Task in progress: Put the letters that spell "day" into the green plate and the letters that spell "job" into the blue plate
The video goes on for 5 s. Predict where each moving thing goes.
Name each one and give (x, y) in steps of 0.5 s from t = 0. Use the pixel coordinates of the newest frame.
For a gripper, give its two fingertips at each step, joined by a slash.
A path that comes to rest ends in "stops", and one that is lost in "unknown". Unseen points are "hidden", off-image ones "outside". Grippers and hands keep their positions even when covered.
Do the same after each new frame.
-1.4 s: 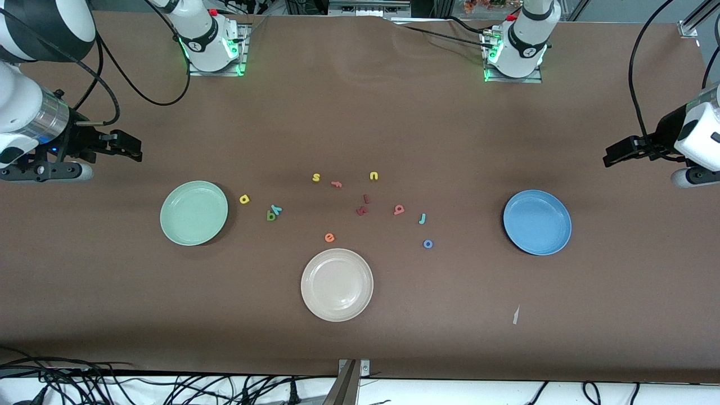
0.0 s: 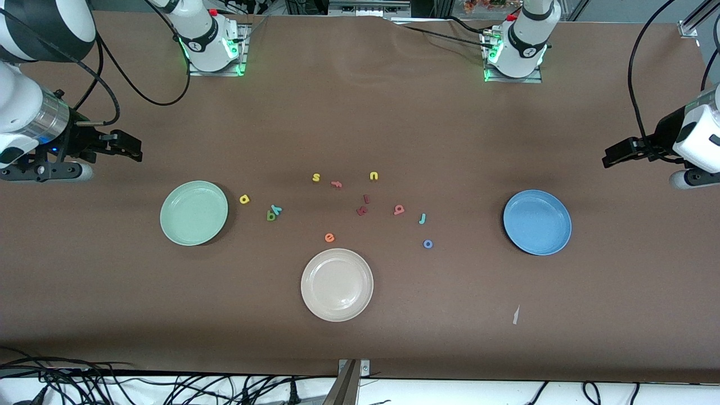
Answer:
robot's left gripper: (606, 163)/(647, 157) (606, 163)/(647, 157) (606, 163)/(647, 157) (606, 163)/(647, 157) (606, 163)/(647, 157) (606, 163)/(647, 157) (585, 168)/(622, 163) (581, 170)/(618, 166) (589, 171)/(627, 166) (556, 173)/(595, 172) (467, 207)/(503, 211)
robot's right gripper: (97, 159)/(139, 158) (98, 159)/(140, 158) (99, 159)/(140, 158) (99, 159)/(141, 158) (99, 159)/(141, 158) (99, 159)/(141, 158) (99, 159)/(141, 158) (106, 159)/(148, 156) (113, 159)/(154, 156) (114, 159)/(156, 156) (149, 173)/(188, 166)

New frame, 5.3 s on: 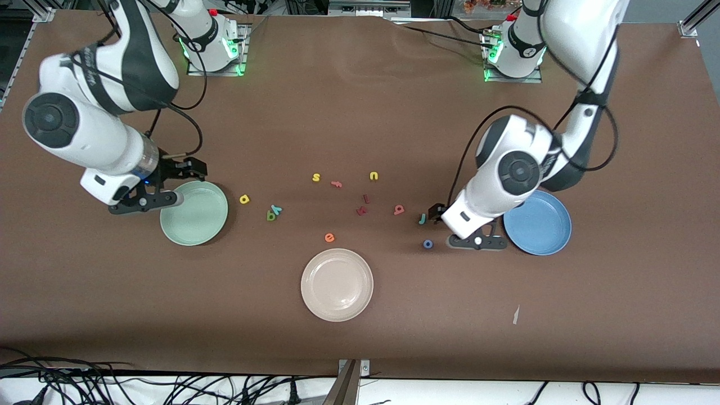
blue letter o: (428, 244) hidden hidden hidden hidden hidden hidden hidden hidden (526, 227) (526, 227)
robot's left gripper: (437, 220)/(470, 222) (425, 240)/(455, 236) (413, 245)/(439, 239) (418, 246)/(434, 241) (422, 247)/(431, 244) (467, 250)/(477, 249) (511, 234)/(521, 235) (522, 221)/(540, 225) (476, 218)/(507, 227) (429, 213)/(457, 223) (413, 215)/(438, 221)
robot's right gripper: (164, 184)/(201, 178) (196, 194)/(230, 185) (211, 213)/(242, 199) (224, 218)/(251, 204) (228, 213)/(255, 199) (229, 212)/(255, 199) (236, 211)/(262, 197) stops

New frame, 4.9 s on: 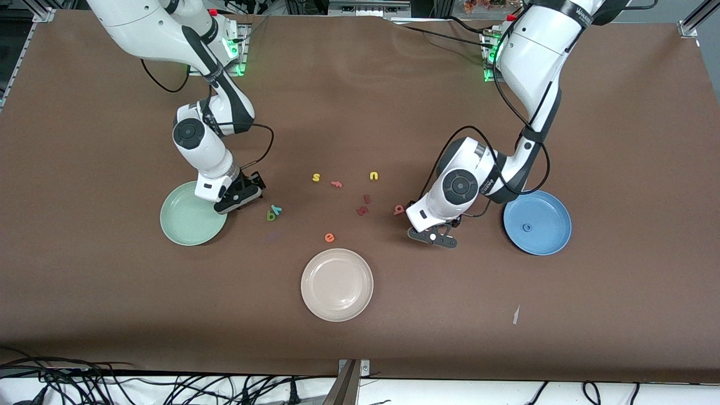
robot's left gripper: (414, 215)/(441, 223) (415, 216)/(433, 220) (423, 219)/(427, 219) (455, 225)/(458, 225) (530, 225)/(534, 226) (530, 221)/(545, 228) (465, 219)/(495, 225) (414, 214)/(444, 215) (392, 208)/(420, 207) (391, 212)/(416, 210) (389, 211)/(410, 209)
robot's right gripper: (239, 207)/(260, 196) (238, 207)/(256, 198) (237, 207)/(254, 199) (239, 206)/(250, 201) (240, 206)/(248, 202) (231, 203)/(239, 199) (192, 212)/(202, 207) (201, 211)/(221, 202) (238, 210)/(259, 205) (252, 214)/(273, 213) (261, 219)/(281, 218)

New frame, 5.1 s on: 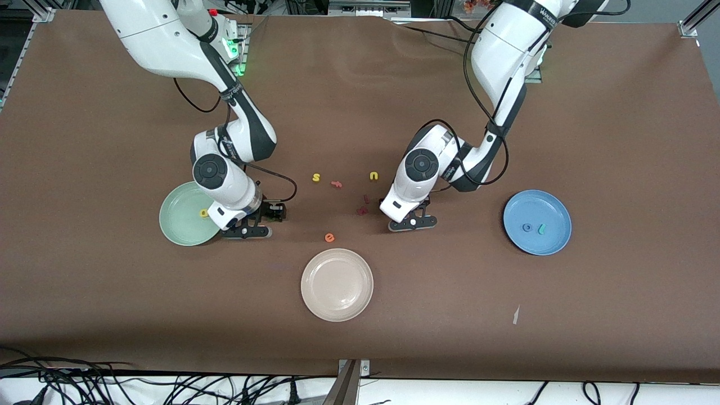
robot's left gripper: (390, 211)/(409, 209) (394, 212)/(404, 211) (407, 214)/(417, 213) (483, 222)/(493, 225) (537, 223)/(547, 227) (542, 221)/(569, 233) (570, 220)/(605, 229) (603, 209)/(641, 211) (629, 192)/(671, 193) (606, 164)/(650, 168) (610, 165)/(654, 167)
robot's right gripper: (260, 219)/(280, 218) (261, 219)/(279, 218) (261, 217)/(279, 217) (262, 218)/(278, 218) (264, 219)/(277, 219) (265, 219)/(274, 219) (254, 219)/(263, 219) (215, 217)/(224, 216) (190, 215)/(208, 212) (210, 211)/(232, 209) (257, 203)/(277, 209)

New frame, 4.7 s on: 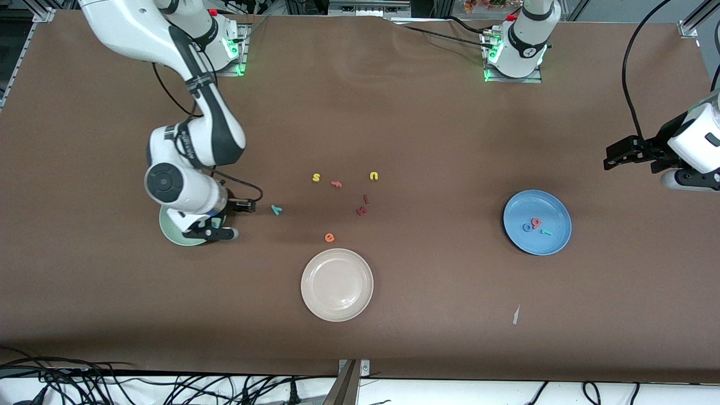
teal letter y: (276, 209) hidden hidden hidden hidden hidden hidden hidden (188, 204) stops
robot's left gripper: (607, 165)/(650, 168) (610, 164)/(654, 167) (608, 163)/(652, 167) (614, 164)/(658, 167) (616, 165)/(660, 167) (620, 165)/(664, 167) stops
robot's right gripper: (227, 208)/(249, 209) (264, 204)/(283, 211) (265, 205)/(283, 212) (267, 204)/(284, 211) (270, 206)/(281, 210) (271, 206)/(281, 210) (255, 205)/(266, 208) (191, 202)/(203, 203) (166, 196)/(185, 196) (139, 197)/(175, 197) (106, 184)/(147, 183)

